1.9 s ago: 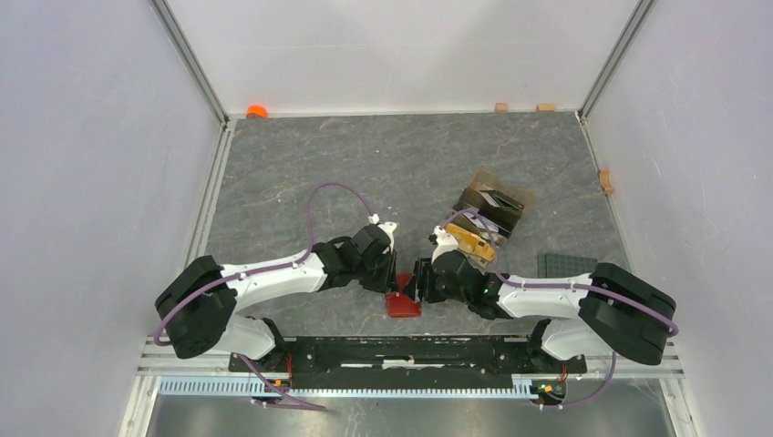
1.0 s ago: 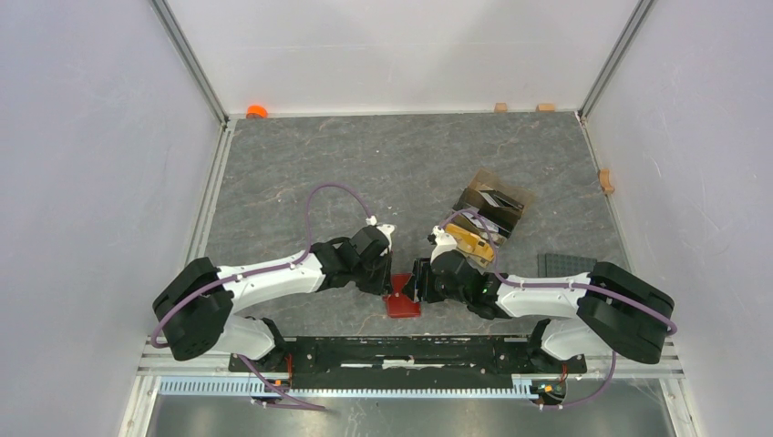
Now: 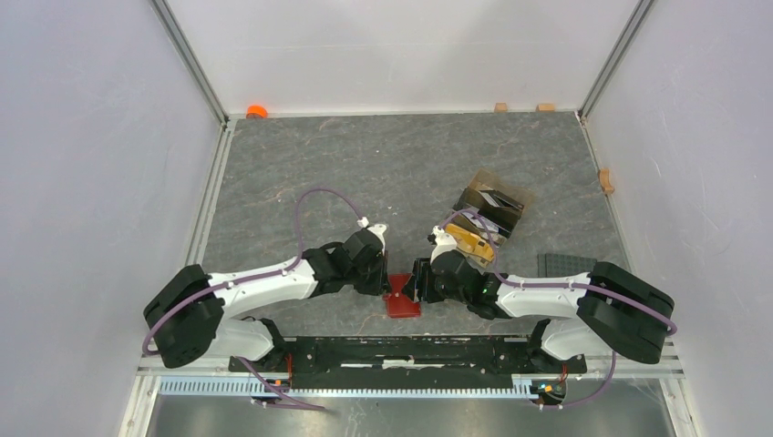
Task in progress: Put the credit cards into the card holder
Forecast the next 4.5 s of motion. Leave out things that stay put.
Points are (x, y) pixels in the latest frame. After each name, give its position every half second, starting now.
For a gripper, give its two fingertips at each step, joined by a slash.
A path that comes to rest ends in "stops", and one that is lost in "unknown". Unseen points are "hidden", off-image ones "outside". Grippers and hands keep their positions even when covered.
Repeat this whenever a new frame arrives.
red card holder: (402, 296) (402, 296) (402, 296) (404, 296) (406, 299) (408, 301) (408, 302) (410, 304) (410, 310) (404, 310)
robot's left gripper: (391, 289)/(391, 289) (396, 288)/(396, 288) (397, 289)/(397, 289) (400, 290)/(400, 290) (403, 293)/(403, 293) (404, 296)/(404, 296) (404, 299)/(404, 299) (408, 302)/(408, 302) (412, 306)/(412, 306) (388, 280)/(418, 291)
robot's right gripper: (403, 290)/(417, 288) (403, 290)/(417, 288) (403, 290)/(417, 288) (404, 290)/(417, 288) (407, 290)/(421, 289) (413, 289)/(428, 287) (420, 285)/(435, 284) (425, 283)/(440, 283) (428, 283)/(445, 281) (432, 259)/(460, 252)

